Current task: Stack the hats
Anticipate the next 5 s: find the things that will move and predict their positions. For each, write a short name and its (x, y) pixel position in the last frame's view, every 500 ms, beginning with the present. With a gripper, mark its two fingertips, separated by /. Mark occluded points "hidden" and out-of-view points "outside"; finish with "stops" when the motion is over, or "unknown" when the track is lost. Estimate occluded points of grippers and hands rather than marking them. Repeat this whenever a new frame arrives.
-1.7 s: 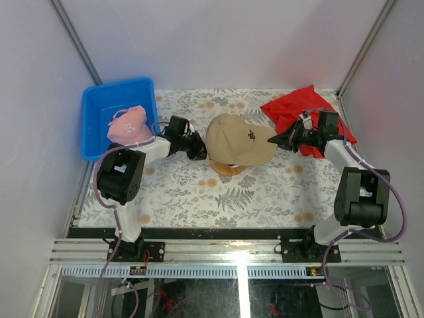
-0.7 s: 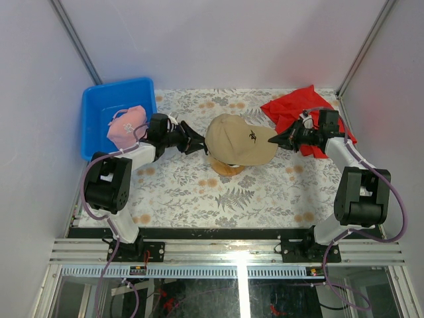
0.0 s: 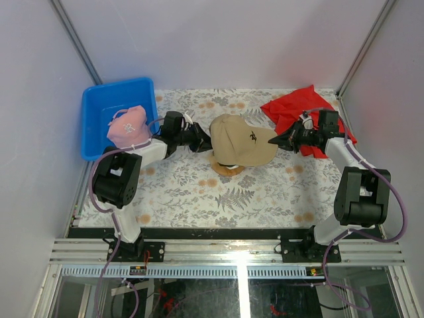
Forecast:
robot's left gripper: (219, 146)/(219, 145) (215, 149)/(215, 149) (213, 149)/(213, 149) (211, 148)/(212, 147) (204, 138)/(207, 134) (193, 132)/(197, 126) (145, 118)/(153, 105) (120, 122)/(131, 108) (113, 126)/(129, 115) (124, 125)/(128, 123) (128, 121)/(129, 120)
robot's right gripper: (269, 143)/(269, 143) (268, 144)/(268, 144) (268, 145)/(272, 152) (269, 145)/(276, 154) (271, 143)/(280, 152) (272, 143)/(281, 153) (272, 138)/(283, 150) (273, 135)/(284, 147) stops

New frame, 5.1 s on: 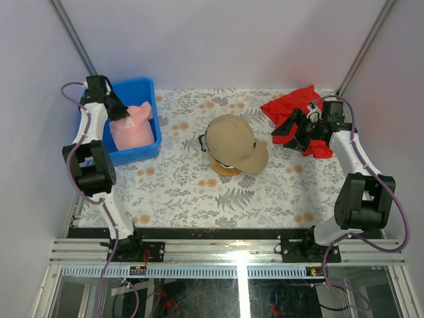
pink baseball cap: (131, 126) (135, 106) (141, 89) (164, 87) (176, 87) (177, 88) (176, 86) (175, 86) (180, 79) (189, 70) (195, 58)
robot's left gripper: (127, 114)/(127, 114) (121, 89)/(121, 89) (121, 72)/(121, 71) (150, 67)/(150, 66) (161, 73)/(161, 72) (164, 71)/(164, 70) (165, 69)/(165, 69) (166, 69)/(166, 69) (165, 69)/(165, 68) (169, 75)/(170, 71) (168, 90)/(172, 76)
robot's right gripper: (273, 134)/(284, 145) (269, 130)/(279, 140) (240, 103)/(251, 108) (196, 109)/(209, 109) (185, 101)/(198, 101) (185, 104)/(198, 105) (186, 105)/(199, 107) (182, 105)/(194, 109) (196, 96)/(198, 96) (207, 86)/(207, 86) (216, 76)/(216, 76)

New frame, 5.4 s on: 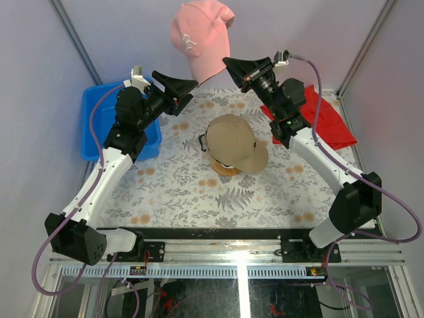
pink baseball cap: (203, 38) (209, 41) (211, 39) (212, 40) (213, 44) (214, 45) (213, 46) (214, 45) (213, 46) (213, 47) (213, 50)
robot's left gripper: (192, 94)/(196, 82) (189, 82)/(191, 70) (192, 85)/(189, 71) (198, 79)/(189, 65) (200, 65)/(200, 64) (202, 64)/(202, 64) (205, 66)/(205, 66) (207, 67)/(207, 67) (208, 64)/(207, 64) (209, 70)/(208, 70) (208, 72)/(208, 72)
robot's right gripper: (225, 59)/(225, 59) (232, 62)/(232, 62) (235, 57)/(235, 57) (236, 58)/(236, 58) (237, 71)/(237, 71) (241, 72)/(236, 82) (229, 75)/(224, 86) (223, 76)/(218, 87) (224, 81)/(219, 92) (221, 75)/(217, 85) (221, 75)/(220, 78)

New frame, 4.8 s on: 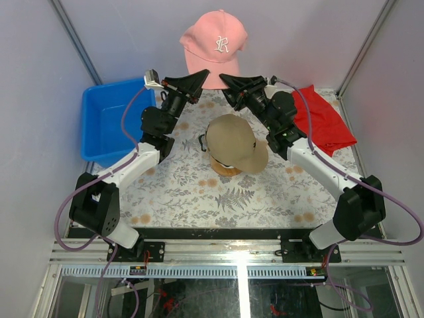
pink baseball cap: (213, 48) (212, 54) (220, 63) (229, 72) (232, 85) (230, 101) (229, 107) (229, 97) (229, 94) stops
robot's left gripper: (208, 71)/(208, 70) (214, 78)/(213, 78) (220, 86)/(220, 86) (205, 93)/(205, 87) (184, 106)/(182, 94) (193, 116)/(188, 104) (195, 125)/(190, 112) (202, 115)/(189, 101) (216, 112)/(205, 97) (214, 93)/(214, 93) (212, 92)/(212, 92)
robot's right gripper: (221, 75)/(218, 80) (226, 75)/(225, 78) (232, 75)/(231, 76) (257, 78)/(257, 78) (252, 86)/(252, 86) (250, 106)/(250, 106) (249, 114)/(249, 114) (248, 103)/(248, 103) (247, 103)/(247, 103) (247, 103)/(247, 104) (247, 104)/(246, 107)

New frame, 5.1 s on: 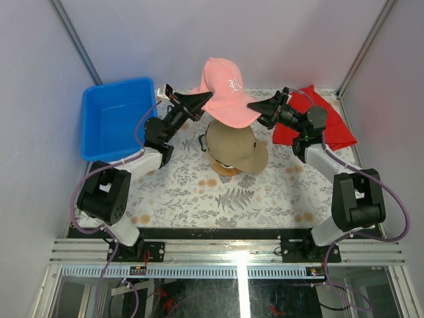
pink baseball cap: (226, 93) (222, 93) (228, 94) (232, 103) (230, 117) (229, 123) (230, 124) (232, 126) (235, 129) (236, 127) (237, 123)
robot's left gripper: (211, 91)/(211, 91) (205, 90)/(204, 90) (199, 101)/(194, 96) (190, 126)/(188, 117) (188, 135)/(186, 124) (195, 136)/(193, 125) (205, 136)/(204, 126) (208, 133)/(209, 132) (208, 134)/(208, 132) (208, 134)/(208, 132) (205, 137)/(205, 127)
robot's right gripper: (248, 104)/(246, 108) (249, 106)/(247, 109) (252, 108)/(252, 108) (257, 114)/(257, 114) (253, 129)/(253, 129) (253, 133)/(253, 133) (253, 133)/(253, 133) (256, 135)/(256, 135) (259, 138)/(259, 141) (261, 141)/(261, 141) (263, 131)/(263, 131)

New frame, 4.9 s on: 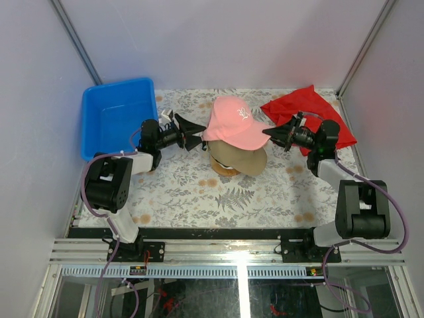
tan baseball cap: (235, 146) (235, 146) (235, 146) (234, 146) (233, 146) (231, 147) (229, 148) stops
pink baseball cap: (237, 124) (237, 118) (236, 122) (234, 130) (234, 134) (233, 138) (232, 144) stops
robot's left gripper: (205, 137)/(205, 127) (204, 137)/(204, 131) (203, 138)/(205, 130) (192, 135)/(194, 125) (193, 136)/(194, 130) (193, 143)/(194, 137) (194, 144)/(195, 138) (195, 136)/(197, 130) (199, 136)/(201, 131) (197, 145)/(200, 140) (204, 143)/(204, 143)
robot's right gripper: (263, 132)/(263, 132) (265, 124)/(265, 124) (264, 130)/(264, 130) (263, 143)/(263, 143) (262, 149)/(262, 149) (262, 147)/(262, 147) (260, 155)/(260, 155) (259, 165)/(259, 165) (259, 161)/(259, 161) stops

